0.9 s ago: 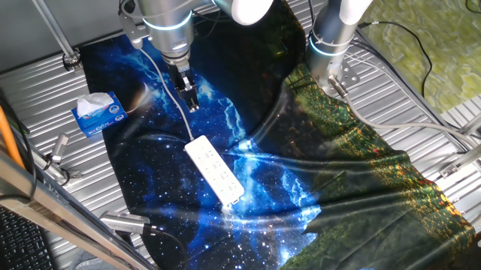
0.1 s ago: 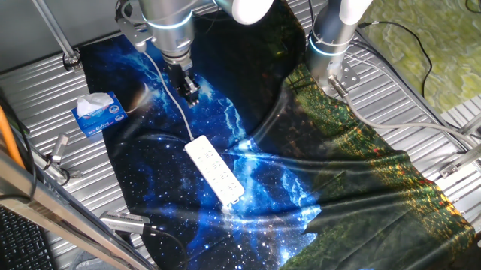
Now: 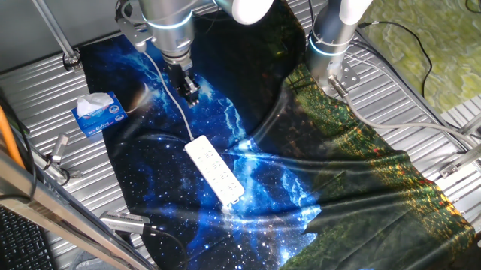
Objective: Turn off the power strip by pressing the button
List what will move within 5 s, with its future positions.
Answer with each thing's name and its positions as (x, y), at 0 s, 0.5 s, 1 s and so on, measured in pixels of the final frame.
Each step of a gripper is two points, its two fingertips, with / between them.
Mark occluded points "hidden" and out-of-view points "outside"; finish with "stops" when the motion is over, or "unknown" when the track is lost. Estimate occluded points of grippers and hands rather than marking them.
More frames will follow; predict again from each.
gripper: (193, 107)/(180, 91) (188, 101)/(185, 99) (186, 100)/(186, 100) (182, 111)/(179, 109) (179, 128)/(175, 123) (178, 139)/(171, 131) (179, 142)/(172, 134) (184, 145)/(176, 137) (190, 144)/(183, 136) (195, 150)/(184, 138) (196, 150)/(185, 138)

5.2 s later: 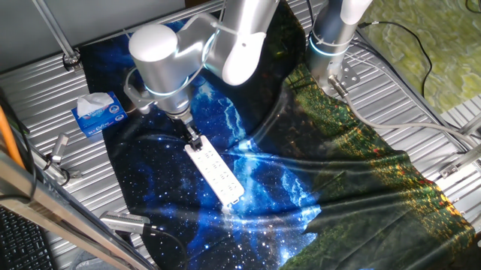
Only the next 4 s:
gripper: (197, 149)/(186, 137) (199, 148)/(188, 136) (199, 148)/(188, 136) (199, 148)/(188, 136) (198, 146)/(191, 139) (193, 139)/(182, 127) (188, 132)/(179, 122) (183, 124)/(182, 123) (183, 121)/(183, 121)

